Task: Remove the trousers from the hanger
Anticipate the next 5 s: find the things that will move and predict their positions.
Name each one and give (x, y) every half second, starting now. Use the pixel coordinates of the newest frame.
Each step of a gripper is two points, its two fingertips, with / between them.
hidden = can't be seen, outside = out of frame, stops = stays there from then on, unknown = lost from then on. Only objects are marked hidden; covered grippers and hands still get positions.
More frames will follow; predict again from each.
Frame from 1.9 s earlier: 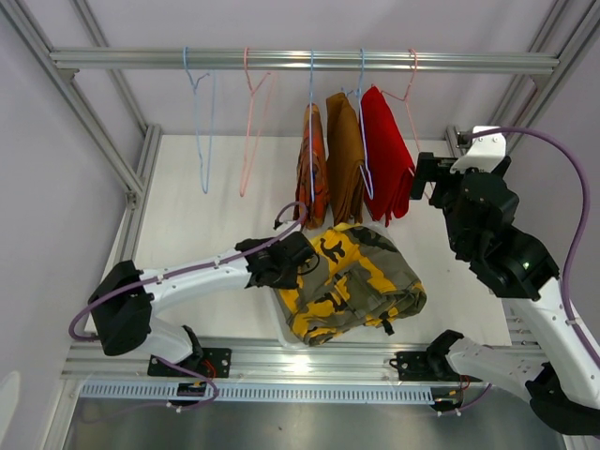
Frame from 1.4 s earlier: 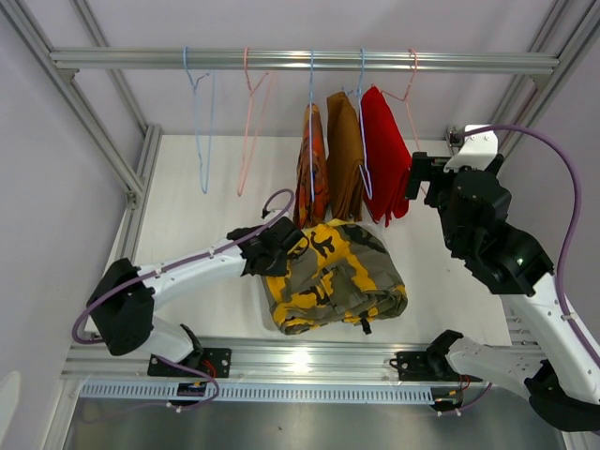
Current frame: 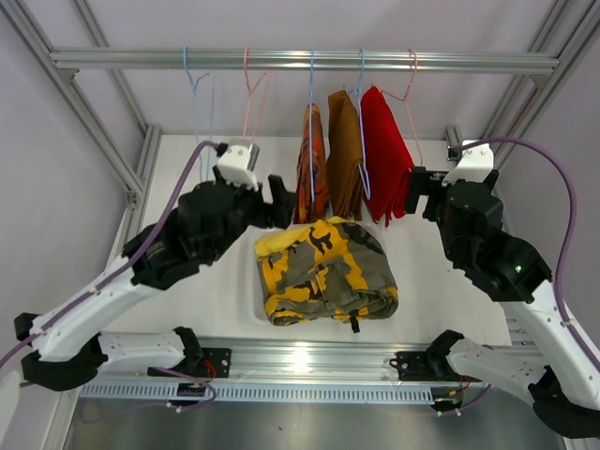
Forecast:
orange camouflage trousers: (312, 171) (312, 171) (312, 171) (316, 161) (314, 169) (308, 173) (299, 170) (287, 171) (278, 181) (258, 196) (250, 199)
blue wire hanger: (311, 128) (311, 128) (311, 128) (315, 128) (314, 122) (309, 114) (296, 108) (274, 115) (249, 140) (235, 170) (226, 177)
robot's left gripper: (262, 186)/(297, 194) (287, 152)/(320, 156) (318, 144)/(328, 145) (324, 143)/(324, 143) (324, 133)/(324, 133) (313, 115)/(313, 115) (300, 109)/(300, 109) (278, 112)/(278, 112) (249, 141)/(249, 141) (233, 174)/(233, 174) (232, 179)/(232, 179)
robot's right gripper: (414, 183)/(458, 185) (411, 192)/(455, 192) (399, 195)/(441, 193) (397, 196)/(439, 194) (397, 199)/(439, 198) (399, 202)/(441, 201) (396, 201)/(437, 199) (334, 195)/(376, 182) (272, 223)/(311, 201) (269, 243)/(306, 224) (249, 232)/(285, 213)

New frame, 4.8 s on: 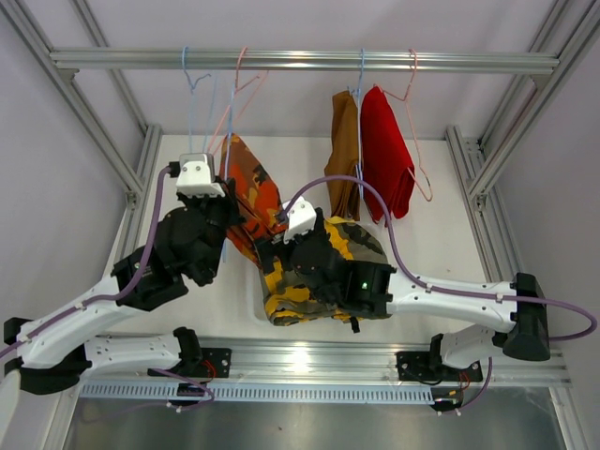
orange camouflage trousers: (250, 199) (249, 201) (248, 203) (248, 205) (248, 205) (248, 207) (247, 209) (255, 214) (266, 221) (282, 224) (303, 222)
blue wire hanger: (226, 177) (226, 178) (225, 178) (225, 178) (226, 178) (227, 178) (229, 178) (238, 178) (247, 179) (263, 180) (284, 178)
robot's left gripper: (232, 178)/(232, 178) (232, 180)/(232, 180) (229, 181)/(229, 181) (231, 183)/(231, 183) (231, 183)/(231, 183) (232, 184)/(232, 184) (233, 184)/(233, 184) (237, 181)/(237, 181) (243, 176)/(243, 176) (251, 180)/(251, 180) (258, 181)/(258, 181)
robot's right gripper: (259, 242)/(295, 223) (244, 223)/(278, 205) (240, 224)/(271, 204) (234, 227)/(264, 207) (234, 224)/(264, 204) (220, 211)/(251, 192) (234, 198)/(238, 196) (241, 198)/(243, 197) (259, 198)/(260, 197) (267, 196)/(268, 195) (302, 186)/(303, 185)

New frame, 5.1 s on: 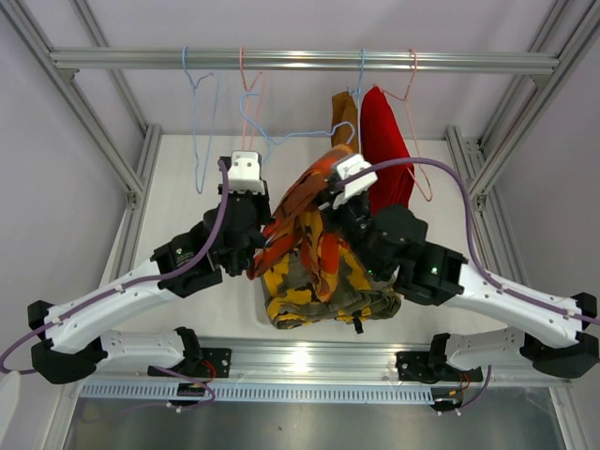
orange camouflage trousers: (306, 221) (330, 193) (339, 174) (355, 183) (371, 194) (377, 201) (360, 199) (346, 205) (330, 203) (333, 206) (338, 205)
blue wire hanger: (287, 178) (296, 180) (314, 188) (321, 196) (325, 203) (325, 211) (315, 221) (308, 229) (302, 238) (301, 242) (300, 245)
robot's left gripper: (261, 182)/(261, 182) (270, 185)/(270, 185) (290, 193)/(290, 193) (303, 195)/(303, 195) (300, 205)/(300, 205) (293, 220)/(293, 220) (291, 233)/(291, 233) (289, 239)/(289, 239) (285, 246)/(285, 246) stops
robot's right gripper: (313, 181)/(314, 181) (332, 148)/(333, 147) (333, 135)/(335, 134) (380, 145)/(381, 144) (395, 153)/(396, 152) (389, 162)/(391, 161) (358, 159)/(360, 158) (344, 150)/(346, 149) (314, 160)/(315, 159) stops

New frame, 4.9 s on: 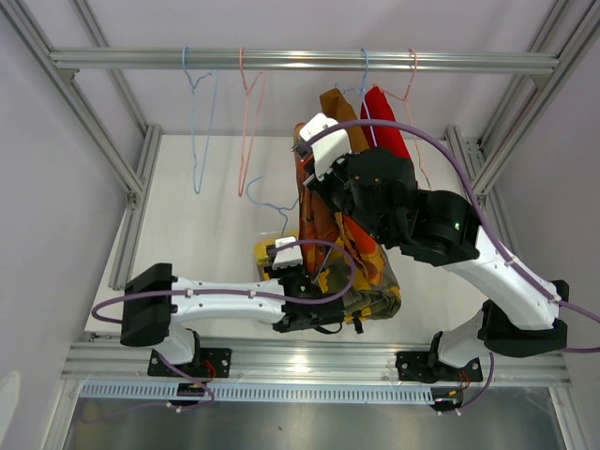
orange camouflage trousers: (333, 207) (362, 195) (391, 184) (403, 194) (371, 220) (371, 245) (330, 248) (294, 252) (308, 266) (320, 279) (318, 280)
blue wire hanger: (299, 243) (306, 256) (313, 268) (314, 274) (272, 263) (257, 257) (239, 246) (223, 236) (224, 238) (226, 239) (230, 240)
blue wire hanger: (365, 123) (364, 123) (364, 123) (362, 125) (354, 126) (358, 127) (350, 125) (344, 123) (352, 125) (359, 127) (360, 127)
robot's left gripper: (283, 248)/(283, 248) (287, 254)/(287, 254) (310, 275)/(310, 275) (303, 284)/(303, 284) (259, 263)/(259, 263) (247, 258)/(247, 258) (220, 237)/(220, 237) (218, 238)/(218, 238) (218, 240)/(218, 240) (225, 242)/(225, 242) (228, 242)/(228, 242)
robot's right gripper: (318, 165)/(319, 163) (326, 156)/(327, 155) (375, 129)/(377, 128) (410, 130)/(412, 129) (389, 166)/(391, 165) (370, 196)/(372, 195) (317, 206)/(318, 206) (279, 205)/(280, 205) (280, 233)/(282, 233) (357, 249)/(372, 244) (356, 250)/(390, 239)

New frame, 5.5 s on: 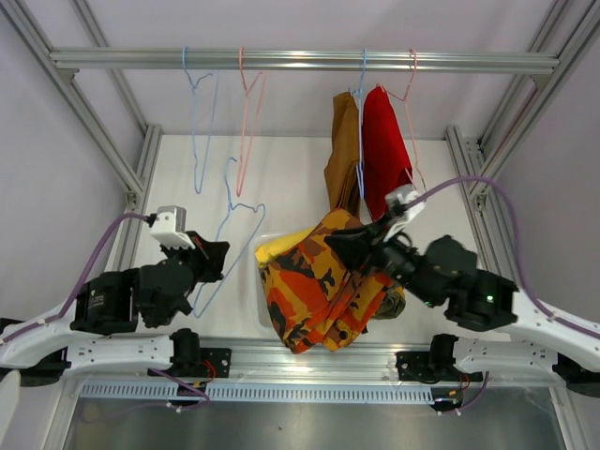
blue wire hanger: (229, 240) (231, 246) (239, 238) (250, 219) (267, 184) (281, 156) (295, 128) (298, 127) stops
robot's left gripper: (227, 242)/(227, 242) (230, 249)/(230, 249) (233, 251)/(233, 251) (244, 232)/(244, 232) (276, 162)/(276, 162) (295, 131)/(295, 131) (294, 144)/(297, 143) (274, 165)/(300, 164) (300, 131)/(336, 141) (351, 134)/(380, 144) (370, 141)/(372, 141)
robot's right gripper: (325, 236)/(332, 231) (345, 288)/(345, 288) (347, 285)/(349, 284) (343, 287)/(344, 287) (338, 294)/(339, 293) (330, 296)/(330, 296) (328, 297)/(329, 297) (324, 298)/(325, 298) stops

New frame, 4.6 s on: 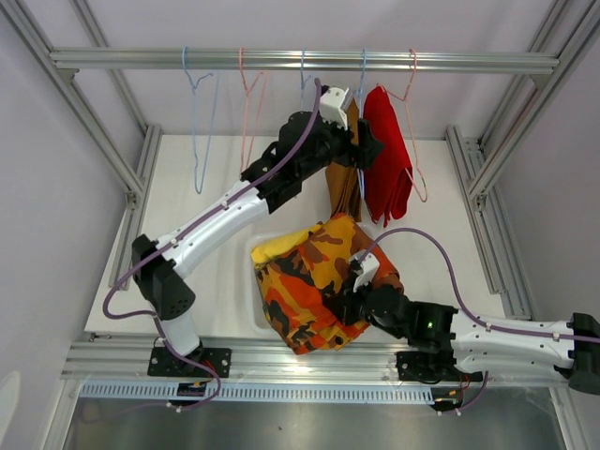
blue wire hanger: (304, 127) (303, 127) (300, 127) (303, 127) (301, 127) (303, 127) (298, 127) (301, 127) (301, 127) (294, 125) (281, 122)
brown trousers: (344, 157) (353, 152) (352, 157) (352, 160) (346, 162) (337, 165) (337, 158) (310, 162) (302, 183) (301, 202) (294, 200)
blue wire hanger: (360, 127) (358, 127) (357, 127) (360, 119) (356, 113) (345, 109) (335, 102) (299, 110) (288, 135) (279, 164) (267, 171)
robot's left gripper: (354, 135)/(382, 145) (370, 141)/(372, 141) (372, 139)/(373, 139) (370, 125)/(371, 125) (363, 113)/(363, 113) (346, 104)/(346, 104) (330, 96)/(330, 96) (292, 101)/(292, 101) (283, 131)/(283, 131) (270, 153)/(270, 153) (264, 162)/(264, 162)
robot's right gripper: (324, 302)/(324, 302) (323, 301)/(323, 300) (322, 300)/(322, 300) (323, 300)/(323, 300) (323, 301)/(324, 300) (324, 301)/(324, 301) (318, 305)/(334, 296) (320, 305)/(345, 290) (312, 266)/(342, 248) (306, 254)/(340, 237) (295, 248)/(330, 228)

